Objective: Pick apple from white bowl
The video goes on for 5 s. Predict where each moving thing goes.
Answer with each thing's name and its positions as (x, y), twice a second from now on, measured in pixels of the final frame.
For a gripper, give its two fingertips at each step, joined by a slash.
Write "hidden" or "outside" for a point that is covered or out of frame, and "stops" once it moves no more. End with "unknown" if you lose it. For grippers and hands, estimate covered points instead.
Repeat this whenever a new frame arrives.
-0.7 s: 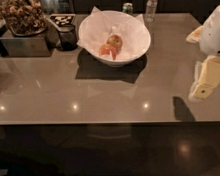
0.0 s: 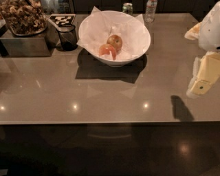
robot gripper: (191, 95)/(186, 36) (178, 84)/(170, 29) (164, 74)/(154, 21) (154, 64)/(142, 15) (152, 58)/(138, 12) (147, 52)/(133, 9) (139, 44)/(128, 13) (132, 39)/(125, 16) (129, 42)/(119, 13) (125, 43)/(115, 15) (121, 45)/(112, 20)

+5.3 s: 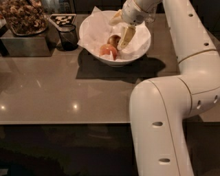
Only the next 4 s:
yellow-red apple: (114, 43) (114, 43) (114, 43) (114, 43) (114, 43) (116, 44) (119, 43) (121, 40) (124, 38)
robot gripper: (119, 48)/(110, 24) (118, 52)/(108, 29) (118, 55)/(107, 32) (119, 57)/(108, 34) (121, 58)/(109, 35) (120, 58)/(110, 37) (121, 55)/(112, 36) (122, 52)/(114, 34) (123, 48)/(117, 32)

